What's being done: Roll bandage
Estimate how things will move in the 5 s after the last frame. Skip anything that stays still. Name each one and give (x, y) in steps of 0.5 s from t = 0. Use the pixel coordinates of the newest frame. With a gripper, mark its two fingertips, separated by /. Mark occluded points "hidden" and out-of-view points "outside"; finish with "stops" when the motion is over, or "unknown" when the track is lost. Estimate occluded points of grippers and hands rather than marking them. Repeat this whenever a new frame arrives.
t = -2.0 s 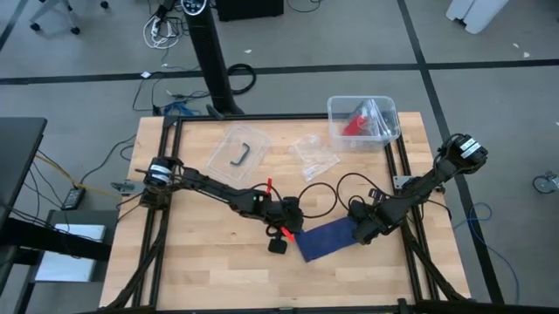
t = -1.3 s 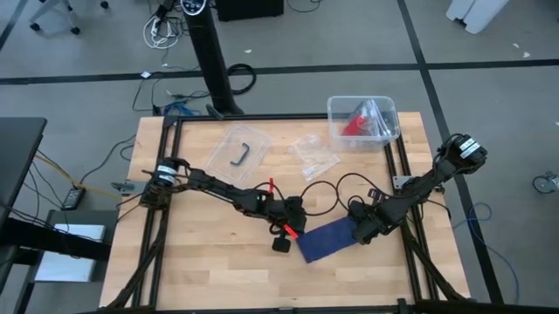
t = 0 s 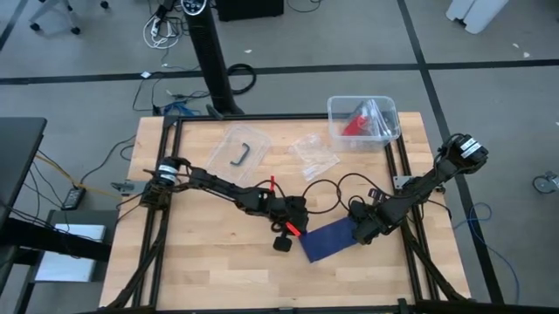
robot's left gripper: (306, 233)/(306, 233) (313, 228)/(313, 228) (306, 227)/(306, 227) (295, 247)/(295, 247) (283, 240)/(283, 240) stops
robot's right gripper: (361, 215)/(361, 215) (361, 215)/(361, 215) (358, 215)/(358, 215) (322, 242)/(322, 242) (302, 240)/(302, 240) (308, 240)/(308, 240) (325, 240)/(325, 240) (319, 237)/(319, 237) (354, 218)/(354, 218) (370, 214)/(370, 214) (376, 201)/(376, 201)

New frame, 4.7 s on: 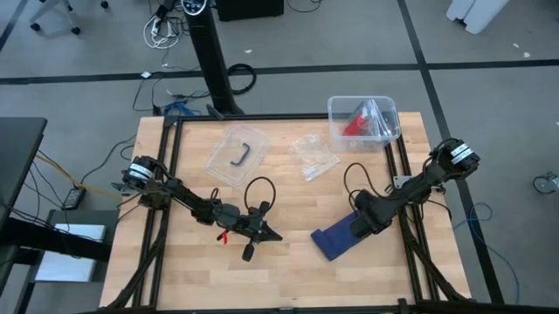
blue bandage: (343, 233) (343, 233) (343, 233) (342, 233) (341, 233) (335, 232) (299, 226) (275, 227) (262, 230) (263, 230) (268, 224)
robot's left gripper: (282, 240)/(282, 240) (282, 240)/(282, 240) (278, 238)/(278, 239) (261, 230)/(261, 230) (261, 233)/(261, 233) (256, 232)/(256, 232) (233, 228)/(233, 228) (225, 242)/(225, 242) (219, 250)/(219, 250) (232, 248)/(232, 248) (242, 247)/(242, 247)
robot's right gripper: (380, 206)/(380, 206) (361, 210)/(361, 210) (324, 243)/(326, 239) (318, 241)/(327, 230) (318, 247)/(324, 237) (311, 241)/(315, 236) (276, 235)/(279, 230) (248, 245)/(251, 238) (240, 249)/(244, 236) (280, 216)/(280, 215) (282, 204)/(282, 204)

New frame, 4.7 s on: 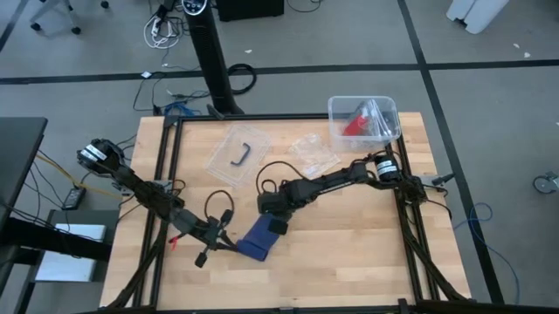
blue bandage: (264, 230) (271, 219) (273, 216) (275, 218) (278, 210) (278, 212) (278, 216) (280, 207) (283, 202) stops
robot's left gripper: (239, 252)/(239, 252) (245, 240)/(245, 240) (254, 225)/(254, 225) (260, 238)/(260, 238) (257, 252)/(257, 252) (267, 217)/(267, 217) (263, 234)/(263, 234) (260, 244)/(260, 244) (265, 227)/(265, 227) (266, 211)/(266, 211) (252, 200)/(252, 200)
robot's right gripper: (278, 211)/(279, 210) (285, 200)/(285, 200) (284, 198)/(284, 198) (285, 197)/(285, 197) (292, 191)/(292, 191) (292, 191)/(292, 191) (292, 191)/(292, 191) (293, 188)/(293, 188) (294, 188)/(294, 188) (299, 179)/(299, 179) (303, 179)/(303, 179)

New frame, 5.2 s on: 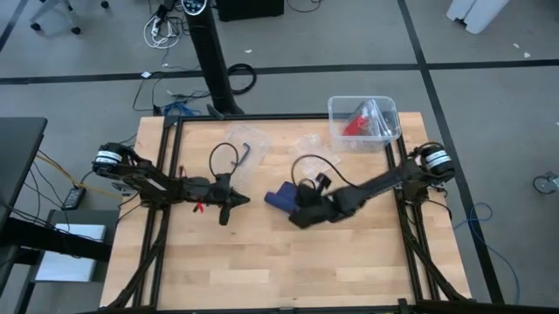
blue bandage: (285, 199) (288, 199) (291, 200) (291, 201) (291, 201) (290, 201) (287, 199) (281, 204) (281, 211) (286, 205) (289, 197)
clear plastic lid with dark handle: (238, 154) (240, 155) (241, 156) (243, 157) (244, 158) (245, 158) (245, 158) stops
robot's left gripper: (250, 201)/(250, 201) (260, 196)/(260, 200) (271, 199)/(270, 205) (270, 201)/(269, 207) (269, 204)/(268, 210) (269, 204)/(268, 210) (269, 204)/(268, 210) (267, 202)/(264, 208) (264, 206)/(261, 212) (267, 201)/(264, 208) (265, 197)/(261, 204)
robot's right gripper: (297, 193)/(297, 193) (294, 213)/(296, 210) (294, 217)/(297, 211) (300, 216)/(303, 211) (298, 216)/(301, 211) (296, 214)/(299, 210) (293, 207)/(295, 204) (293, 210)/(293, 209) (293, 210)/(293, 210) (299, 207)/(299, 207) (303, 198)/(303, 198)

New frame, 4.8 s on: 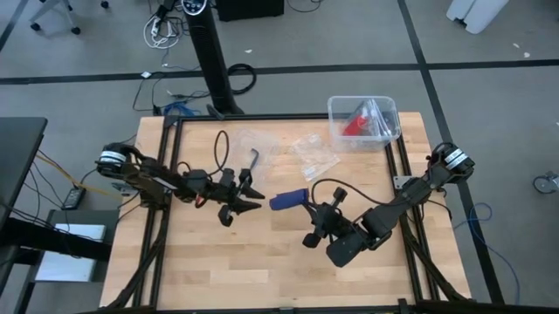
blue bandage: (289, 200) (288, 194) (288, 192) (288, 191) (287, 190) (287, 190) (287, 189) (286, 191) (284, 190) (281, 203) (279, 216)
robot's left gripper: (265, 198)/(261, 205) (265, 195)/(262, 203) (268, 197)/(264, 204) (268, 196)/(265, 203) (269, 197)/(266, 203) (269, 195)/(266, 202) (270, 194)/(268, 201) (268, 197)/(265, 204) (269, 193)/(267, 199) (268, 196)/(268, 197) (262, 211)/(262, 211)
robot's right gripper: (302, 201)/(302, 201) (302, 196)/(302, 196) (301, 193)/(301, 193) (301, 192)/(301, 192) (300, 193)/(300, 193) (300, 193)/(300, 193) (300, 193)/(300, 193) (299, 193)/(299, 193) (296, 197)/(296, 197) (295, 202)/(296, 201) (310, 216)/(314, 208)

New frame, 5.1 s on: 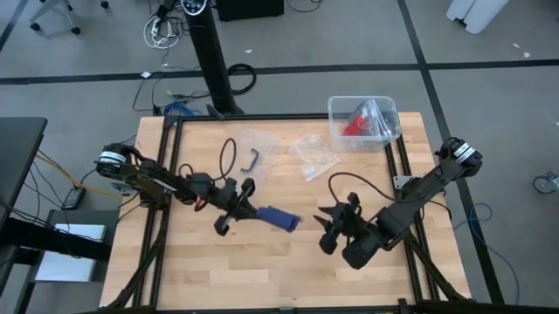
blue bandage: (279, 218) (279, 228) (279, 225) (279, 227) (278, 229) (277, 230) (275, 232) (279, 227) (281, 223) (284, 217) (287, 208)
robot's left gripper: (261, 216)/(261, 217) (260, 225)/(260, 225) (263, 224)/(263, 225) (262, 231)/(262, 232) (261, 232)/(261, 233) (260, 230)/(259, 230) (257, 231)/(257, 232) (254, 237)/(254, 237) (257, 240)/(256, 240) (254, 236)/(253, 236) (264, 202)/(264, 202)
robot's right gripper: (315, 216)/(319, 209) (308, 237)/(309, 235) (302, 231)/(302, 233) (299, 229)/(298, 232) (302, 238)/(301, 234) (302, 238)/(304, 228) (292, 232)/(295, 221) (294, 205)/(294, 205) (298, 187)/(298, 187) (303, 204)/(303, 204) (304, 231)/(304, 231)

